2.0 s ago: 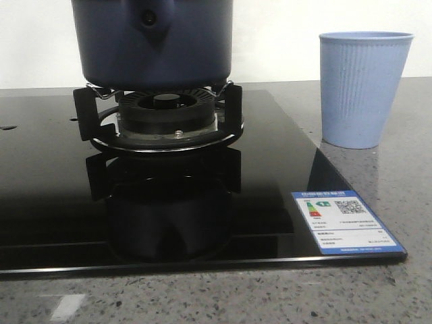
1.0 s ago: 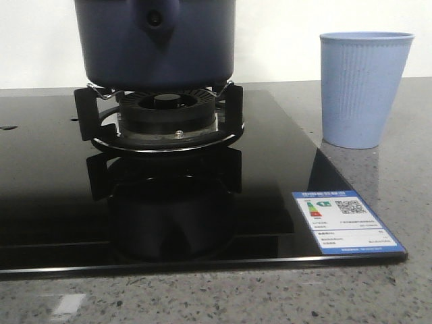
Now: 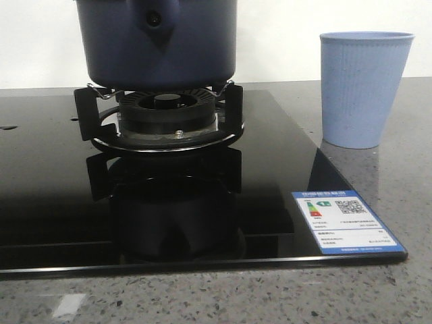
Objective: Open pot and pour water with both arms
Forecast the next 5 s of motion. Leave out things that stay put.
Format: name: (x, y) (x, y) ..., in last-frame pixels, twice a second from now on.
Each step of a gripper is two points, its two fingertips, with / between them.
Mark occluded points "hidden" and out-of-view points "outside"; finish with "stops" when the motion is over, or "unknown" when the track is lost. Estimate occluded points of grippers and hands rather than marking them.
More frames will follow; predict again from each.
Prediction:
light blue ribbed cup: (361, 89) (361, 89) (361, 89) (361, 89) (361, 89) (356, 85) (345, 63) hidden hidden hidden hidden
right gripper: outside outside (365, 40)/(395, 39) (344, 88)/(373, 76) (328, 96)/(354, 82) (315, 101)/(338, 88) (309, 84)/(330, 73) outside outside outside outside

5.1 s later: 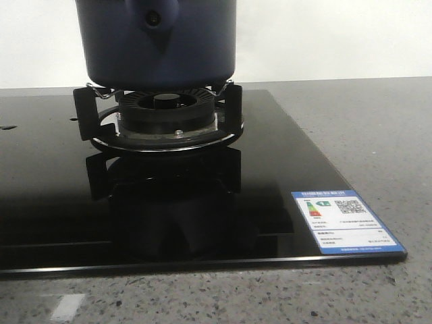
light blue ribbed cup: hidden hidden hidden hidden hidden hidden hidden hidden (412, 8) (396, 48) (387, 84)

